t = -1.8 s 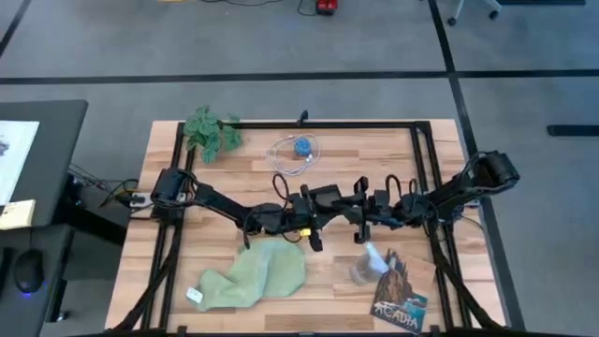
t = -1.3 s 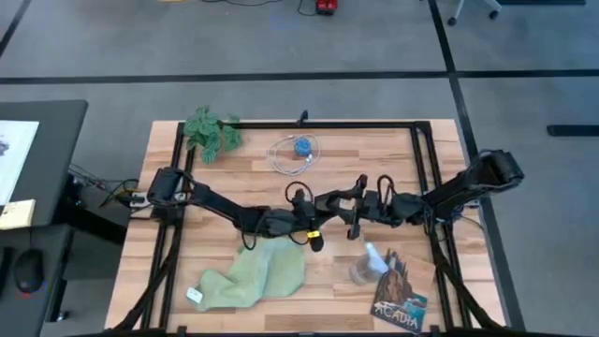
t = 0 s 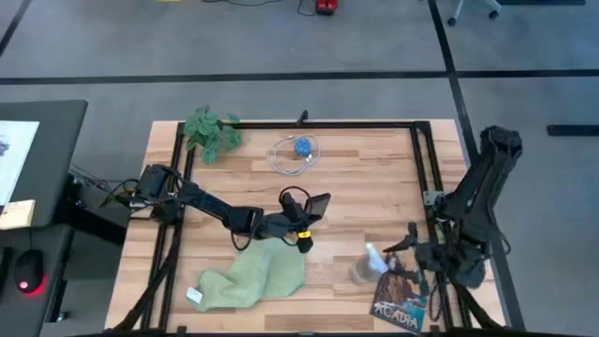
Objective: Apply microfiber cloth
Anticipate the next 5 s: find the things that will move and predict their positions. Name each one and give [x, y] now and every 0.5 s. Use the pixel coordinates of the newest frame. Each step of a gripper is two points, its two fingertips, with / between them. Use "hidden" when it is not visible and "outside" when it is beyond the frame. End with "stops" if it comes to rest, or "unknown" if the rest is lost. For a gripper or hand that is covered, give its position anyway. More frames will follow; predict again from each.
black smartphone: [317, 207] [315, 208] [314, 208] [305, 213] [292, 215] [286, 217] [264, 214] [247, 207] [241, 204] [242, 204] [249, 204]
clear spray bottle: [368, 266] [357, 264] [345, 262] [336, 258] [337, 245] [339, 240] [339, 240] [339, 240] [342, 238] stops
green microfiber cloth: [254, 276] [254, 276] [254, 276] [254, 276] [254, 276] [254, 276] [254, 276] [253, 276] [252, 259] [258, 238] [270, 232]
left gripper: [318, 214]/[319, 219] [317, 214]/[318, 219] [316, 214]/[317, 219] [307, 218]/[308, 223] [296, 220]/[297, 225] [291, 222]/[292, 227] [271, 218]/[273, 223] [256, 213]/[258, 218] [251, 212]/[253, 216] [251, 211]/[253, 216] [257, 211]/[259, 216]
right gripper: [383, 251]/[387, 272] [368, 251]/[368, 271] [353, 252]/[350, 269] [340, 248]/[336, 264] [342, 232]/[336, 253] [352, 228]/[351, 251] [317, 282]/[321, 305] [272, 289]/[276, 304] [250, 267]/[251, 276] [251, 242]/[250, 255] [269, 239]/[269, 261]

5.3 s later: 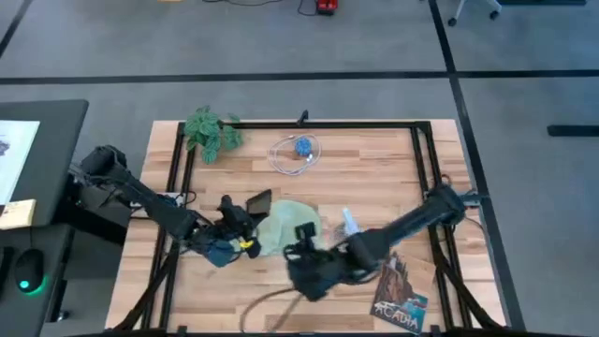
black smartphone: [258, 204] [296, 204] [300, 199] [295, 195] [296, 211] [308, 201] [312, 193] stops
green microfiber cloth: [270, 232] [270, 234] [270, 234] [270, 234] [272, 232] [286, 222] [290, 218] stops
left gripper: [265, 212]/[267, 216] [299, 212]/[299, 216] [304, 207]/[305, 212] [302, 202]/[302, 207] [296, 218]/[297, 223] [309, 208]/[310, 213] [316, 201]/[317, 206] stops
right gripper: [284, 249]/[287, 271] [373, 254]/[373, 272] [375, 227]/[374, 248] [354, 216]/[356, 241] [346, 213]/[348, 241] [346, 213]/[347, 241] [343, 210]/[344, 239] [340, 213]/[340, 242] [339, 219]/[336, 246] [337, 225]/[331, 251] [347, 229]/[334, 243]

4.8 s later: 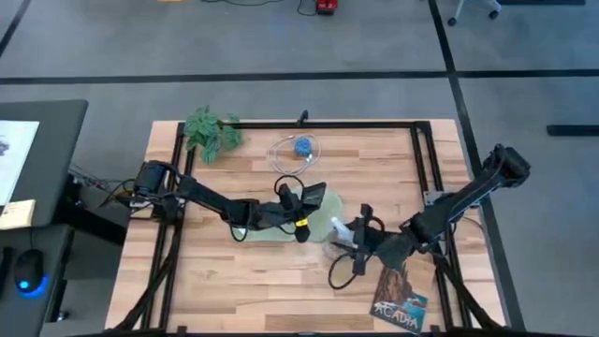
clear spray bottle: [338, 241] [349, 247] [344, 252] [342, 250] [339, 248] [337, 246] [339, 256] [340, 259] [327, 245] [324, 238] [322, 234]
right gripper: [342, 227]/[330, 242] [355, 233]/[340, 244] [347, 236]/[334, 254] [344, 233]/[336, 255] [340, 230]/[337, 256] [337, 227]/[339, 256] [344, 241]/[346, 268] [344, 242]/[348, 269] [334, 231]/[334, 258] [331, 219]/[330, 246] [326, 209]/[327, 239]

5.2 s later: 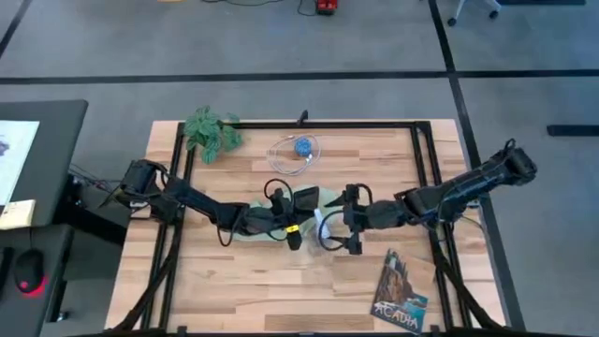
clear spray bottle: [322, 233] [321, 234] [321, 236] [322, 241] [323, 243] [322, 243] [321, 241] [323, 239] [327, 233] [333, 228] [351, 222]
left gripper: [311, 211]/[312, 215] [311, 213]/[312, 217] [311, 205]/[312, 209] [311, 204]/[312, 209] [312, 204]/[313, 209] [312, 204]/[313, 209] [311, 206]/[311, 210] [307, 207]/[308, 211] [302, 206]/[303, 210] stops
right gripper: [324, 206]/[327, 237] [316, 208]/[318, 241] [316, 213]/[317, 245] [318, 220]/[320, 251] [319, 224]/[322, 251] [320, 226]/[324, 247] [326, 224]/[328, 246] [332, 218]/[331, 245] [332, 217]/[327, 234] [336, 214]/[327, 224] [352, 207]/[344, 218]

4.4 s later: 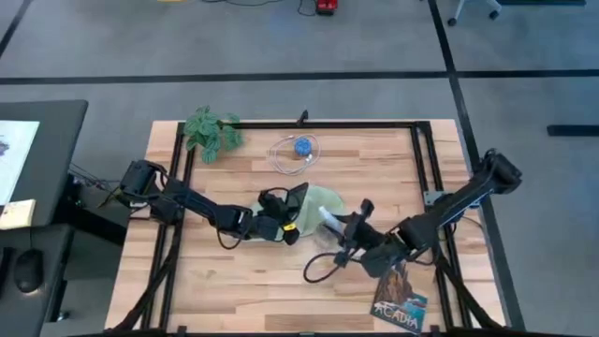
black smartphone: [297, 197] [299, 198] [302, 199] [300, 202] [299, 204] [297, 209] [271, 213] [273, 216] [276, 218] [279, 219] [282, 220]
clear spray bottle: [329, 229] [347, 223] [365, 217] [374, 216] [378, 218] [378, 216] [381, 215] [386, 216] [388, 216] stops
green microfiber cloth: [295, 214] [296, 215] [297, 215] [297, 216] [296, 217] [289, 220] [271, 225] [275, 225] stops
left gripper: [298, 205]/[299, 210] [298, 206]/[299, 211] [299, 208]/[300, 212] [297, 211]/[298, 215] [295, 213]/[296, 217] [294, 216]/[295, 221] [279, 221]/[280, 226] [281, 224]/[282, 228] [282, 224]/[283, 229] stops
right gripper: [332, 215]/[324, 226] [349, 208]/[341, 219] [365, 201]/[358, 213] [377, 195]/[370, 210] [373, 198]/[371, 219] [318, 226]/[320, 246] [283, 220]/[288, 242] [284, 208]/[287, 232] [284, 212]/[286, 230] [284, 217]/[285, 229] [284, 221]/[285, 227]

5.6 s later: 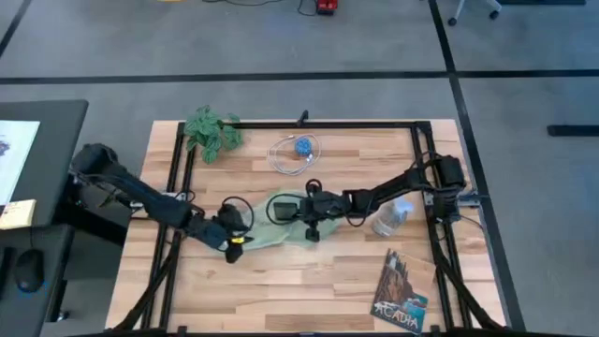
green microfiber cloth: [282, 222] [285, 220] [295, 217] [297, 216] [288, 219] [282, 222] stops
left gripper: [249, 225]/[251, 239] [247, 235]/[250, 239] [273, 226]/[275, 229] [278, 226]/[280, 230] [255, 236]/[257, 240] [246, 235]/[249, 242] [263, 227]/[266, 234] [272, 221]/[274, 234] [285, 219]/[287, 234] [288, 220]/[290, 231] [288, 221]/[290, 229]

